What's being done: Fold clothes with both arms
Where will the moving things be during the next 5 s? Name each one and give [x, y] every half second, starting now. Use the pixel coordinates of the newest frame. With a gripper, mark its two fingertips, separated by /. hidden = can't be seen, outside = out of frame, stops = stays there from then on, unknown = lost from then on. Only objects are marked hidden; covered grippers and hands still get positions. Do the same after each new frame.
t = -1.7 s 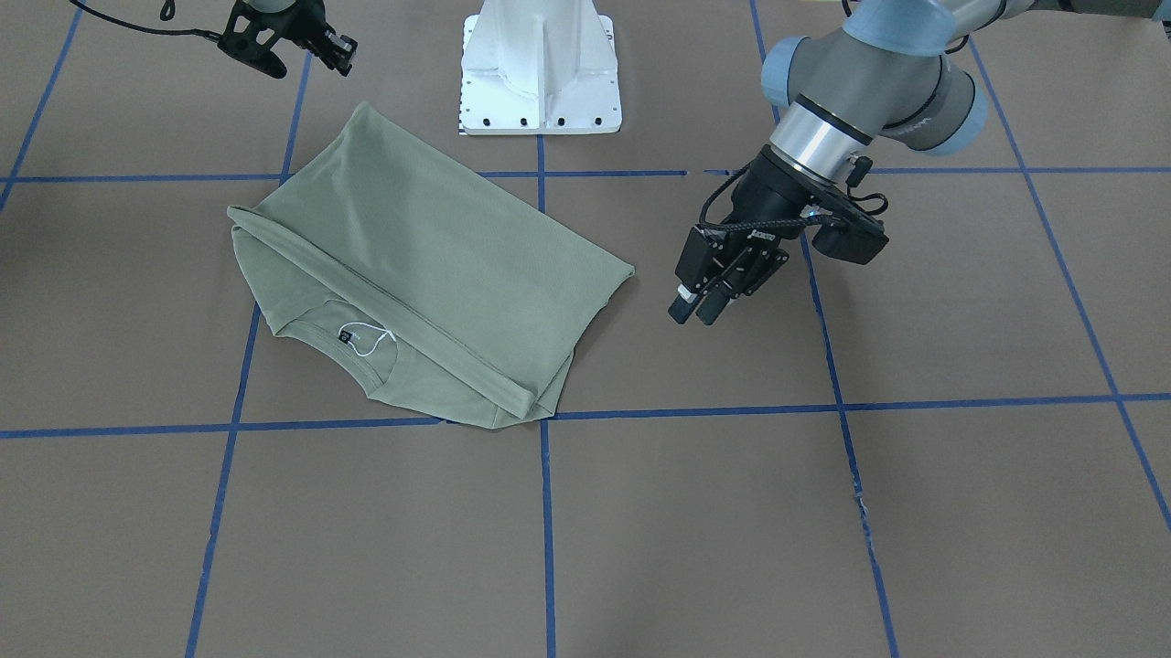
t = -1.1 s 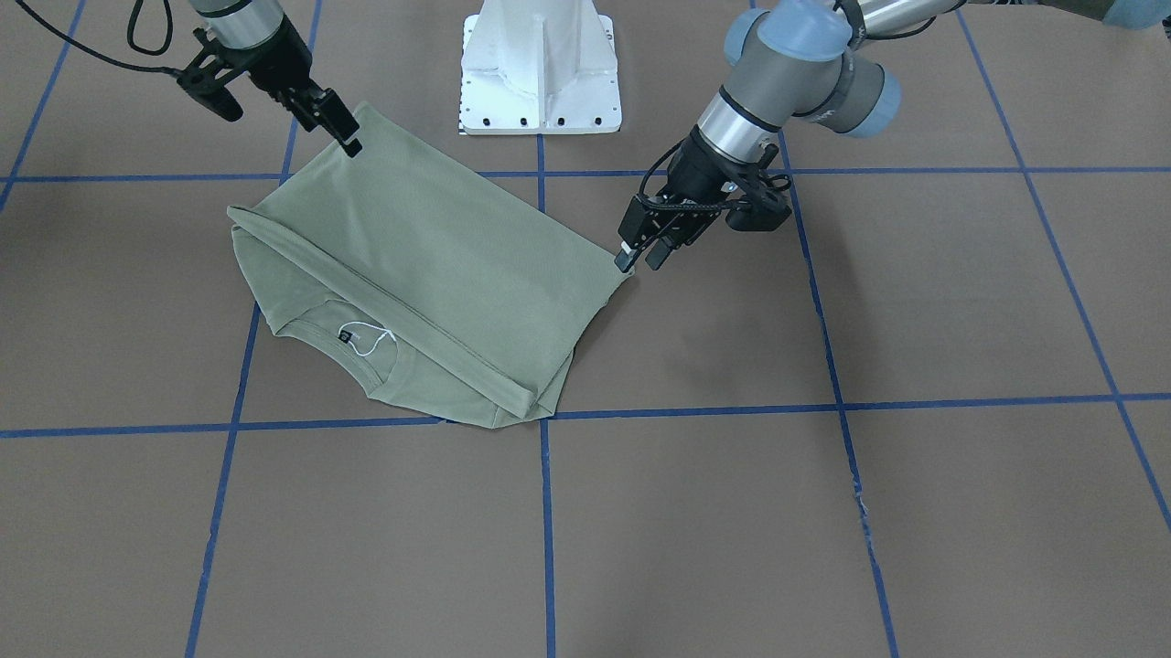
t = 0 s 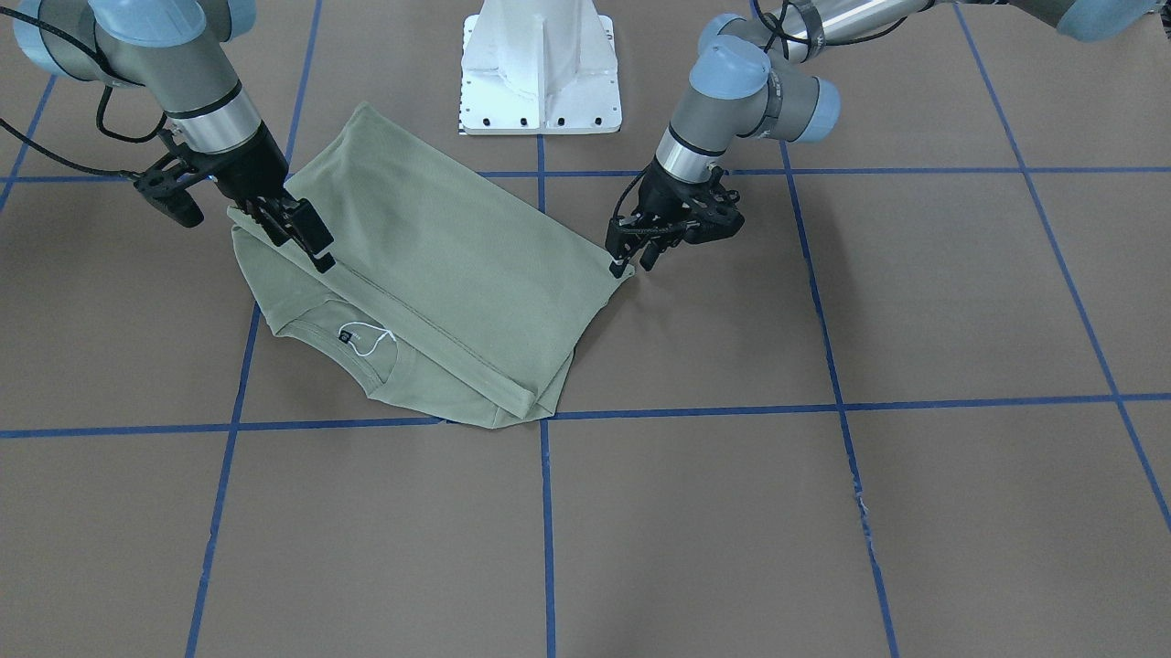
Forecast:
green T-shirt: [424, 278] [424, 278] [446, 286] [483, 300] [526, 351] [564, 400] stops
robot's left gripper: [641, 269]/[613, 275] [637, 270]/[612, 275] [626, 274]/[624, 275] [676, 330]/[674, 330] [723, 491]/[721, 491] [714, 562]/[705, 564] [757, 514]/[732, 517] [778, 476]/[754, 477] [783, 473]/[760, 474] [781, 470]/[757, 471] [779, 460]/[756, 461]
robot's right gripper: [328, 269]/[288, 245] [329, 269]/[288, 245] [329, 269]/[289, 245] [330, 271]/[290, 247] [331, 271]/[291, 247] [338, 269]/[297, 246] [393, 264]/[348, 244] [491, 235]/[433, 226] [528, 221]/[467, 224] [521, 224]/[462, 230] [505, 228]/[447, 234]

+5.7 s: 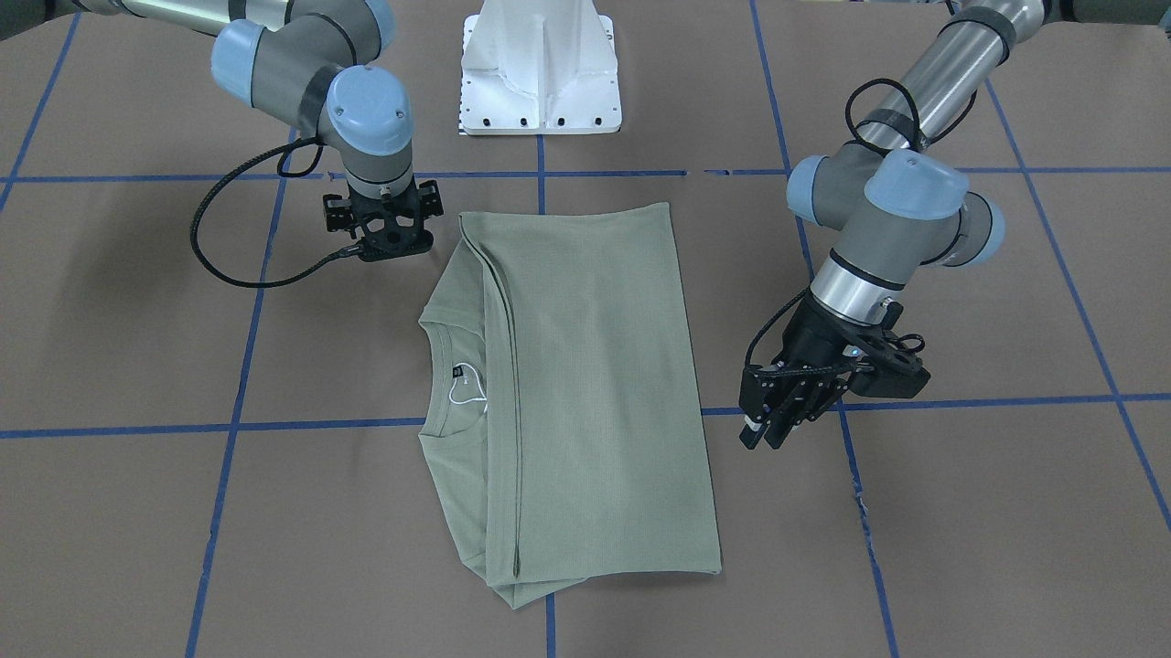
robot's left gripper: [769, 446]/[746, 446] [768, 442]/[745, 442] [770, 436]/[747, 436] [770, 435]/[747, 435] [769, 435]/[745, 434] [764, 430]/[741, 429] [765, 429]/[742, 428] [768, 426]/[745, 426] [768, 424]/[744, 423] [765, 420]/[742, 418] [758, 413]/[734, 410]
robot's right gripper: [419, 225]/[359, 234] [442, 228]/[381, 239] [502, 251]/[441, 263] [498, 269]/[439, 280] [439, 280]/[377, 290] [427, 264]/[362, 275] [500, 306]/[435, 315] [512, 338]/[449, 347] [483, 363]/[419, 372] [394, 393]/[325, 405] [421, 370]/[352, 374]

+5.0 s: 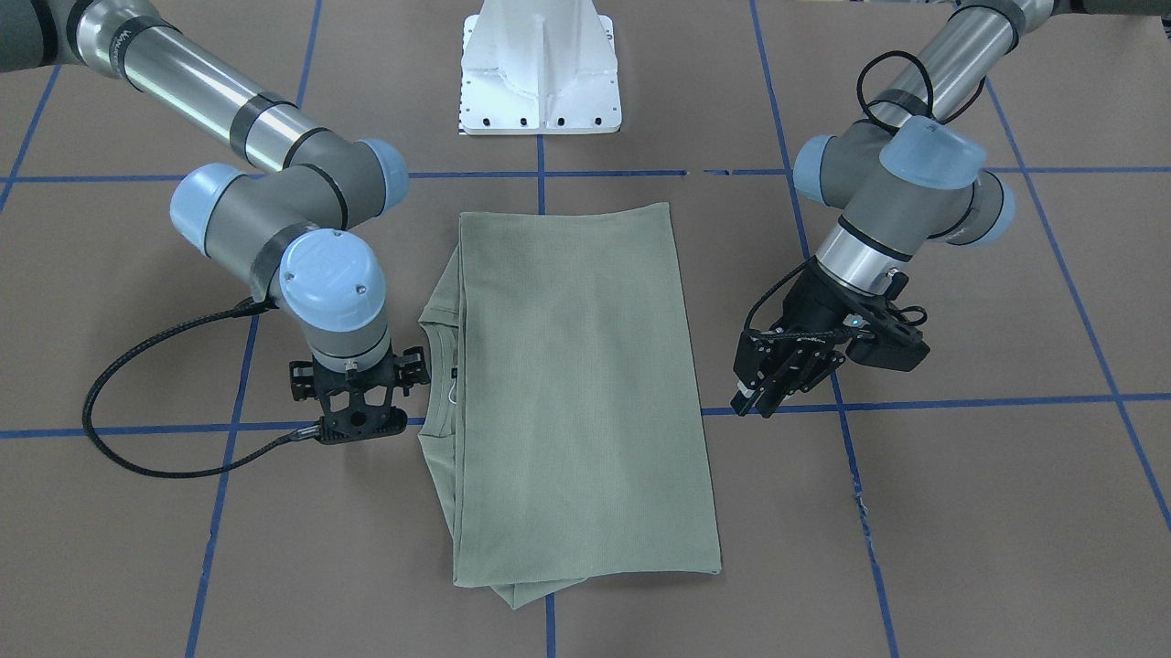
robot's left gripper: [758, 413]/[734, 410] [757, 411]/[734, 409] [758, 411]/[735, 408] [757, 409]/[734, 407] [756, 407]/[733, 404] [759, 401]/[736, 398] [761, 393]/[738, 391] [761, 392]/[738, 390] [761, 392]/[738, 390] [758, 389]/[734, 387] [714, 329]/[691, 328]
robot's right gripper: [421, 370]/[352, 374] [476, 300]/[418, 282] [495, 268]/[450, 244] [499, 255]/[457, 230] [489, 255]/[453, 233] [482, 252]/[457, 237] [483, 251]/[459, 236] [480, 243]/[469, 236] [474, 240]/[472, 239] [469, 234]/[467, 233] [462, 223]/[459, 222]

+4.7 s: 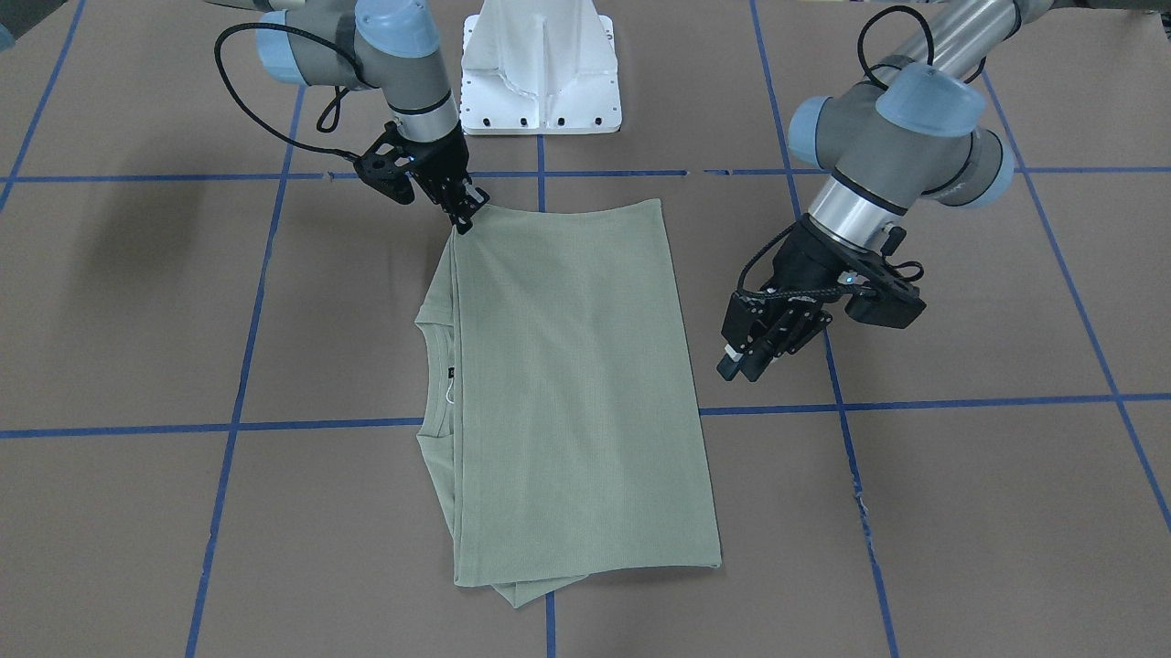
green T-shirt: [564, 398] [560, 391] [556, 383] [553, 377] [553, 377] [548, 360] [537, 322] [531, 309] [532, 330] [532, 352] [532, 359]
robot's left gripper: [746, 379]/[723, 378] [696, 277]/[676, 277] [670, 212]/[648, 214] [654, 193]/[633, 196] [647, 188]/[628, 191] [633, 189]/[632, 189] [631, 156]/[630, 156] [601, 83]/[600, 83] [591, 126]/[590, 126] [627, 229]/[626, 229] [640, 294]/[639, 294]
robot's right gripper: [465, 231]/[463, 230] [458, 215]/[456, 213] [457, 207]/[455, 206] [456, 205]/[454, 204] [456, 205]/[453, 204] [456, 205]/[454, 204] [454, 184]/[452, 183] [438, 137]/[435, 136] [437, 189]/[435, 188] [424, 276]/[421, 275] [434, 336]/[432, 334]

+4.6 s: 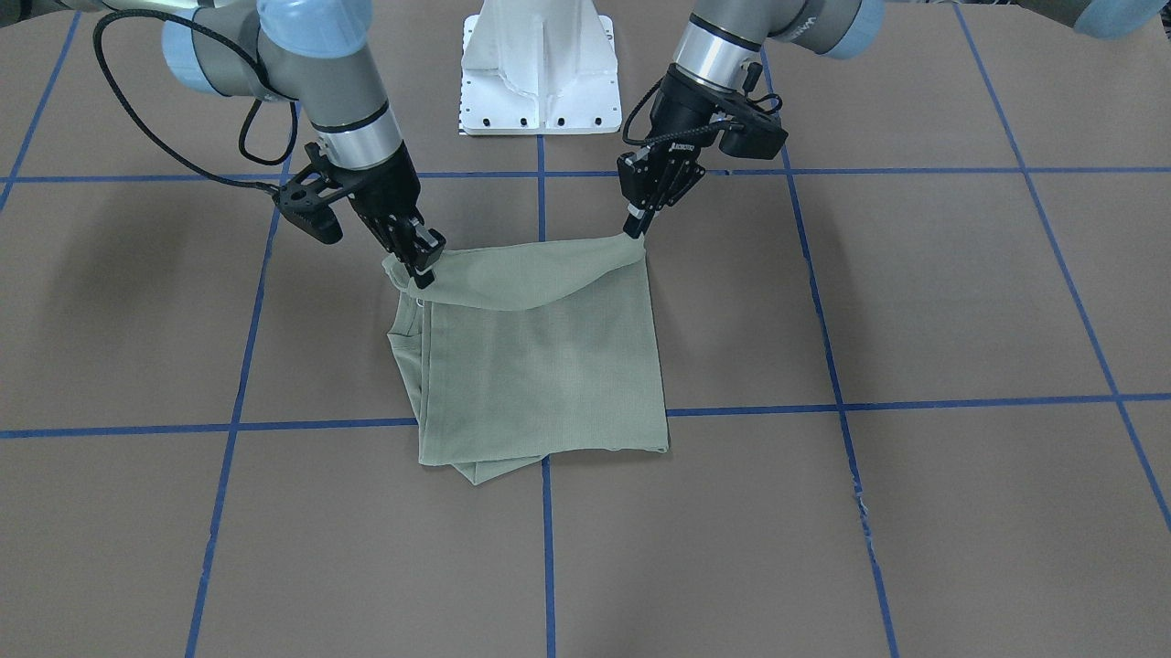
robot's left gripper: [632, 239]/[631, 239] [641, 303]/[640, 303] [657, 368]/[656, 369] [729, 451]/[708, 454] [758, 451]/[732, 453] [931, 434]/[900, 427] [1143, 393]/[1105, 381] outside/[1160, 297] outside/[1167, 286] outside outside
robot's right gripper: [426, 286]/[423, 285] [436, 343]/[433, 342] [438, 394]/[433, 391] [372, 511]/[327, 491] [258, 530]/[196, 508] [34, 494]/outside outside outside outside outside outside

